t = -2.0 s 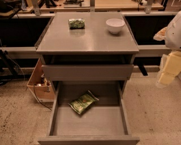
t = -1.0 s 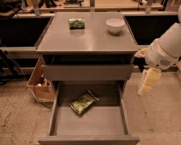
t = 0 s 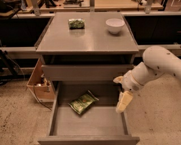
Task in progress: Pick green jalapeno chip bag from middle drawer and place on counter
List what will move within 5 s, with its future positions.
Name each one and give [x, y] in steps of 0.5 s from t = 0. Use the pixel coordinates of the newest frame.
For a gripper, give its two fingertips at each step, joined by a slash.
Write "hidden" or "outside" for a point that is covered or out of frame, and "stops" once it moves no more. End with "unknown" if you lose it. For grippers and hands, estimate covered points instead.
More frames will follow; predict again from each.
robot gripper: [114, 81]/[118, 111] [110, 84]/[113, 113] [106, 88]/[108, 115] [98, 91]/[99, 115] [94, 91]/[94, 114] [93, 93]/[91, 114] [92, 94]/[89, 114] [91, 94]/[86, 112] [90, 93]/[85, 109] [89, 94]/[84, 106] [87, 97]/[85, 102]

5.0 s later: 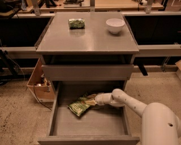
green jalapeno chip bag: [81, 105] [83, 106] [85, 107] [90, 103] [94, 99] [97, 95] [97, 91] [97, 82] [97, 73] [96, 65] [92, 58]
robot gripper: [87, 97]/[85, 102] [88, 97]/[87, 101] [89, 97]/[88, 99] [93, 92]/[92, 95] [97, 87]/[96, 90] [100, 82]/[99, 86] [99, 79]/[98, 82] [99, 68]/[98, 72] [100, 57]/[98, 61] [99, 48]/[97, 52] [96, 42]/[93, 47]

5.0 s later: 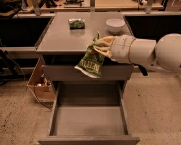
green jalapeno chip bag: [92, 58] [86, 43] [77, 31] [69, 26] [66, 26] [66, 30] [66, 33] [67, 34] [68, 35] stops
robot gripper: [96, 42]/[93, 47] [88, 27]/[86, 32] [78, 15]/[77, 20] [68, 11]/[67, 15] [65, 12]/[64, 17] [66, 17]/[65, 21] [66, 21]/[65, 25] [70, 17]/[66, 30] [73, 13]/[67, 35] [81, 10]/[71, 39] [99, 7]/[84, 40]

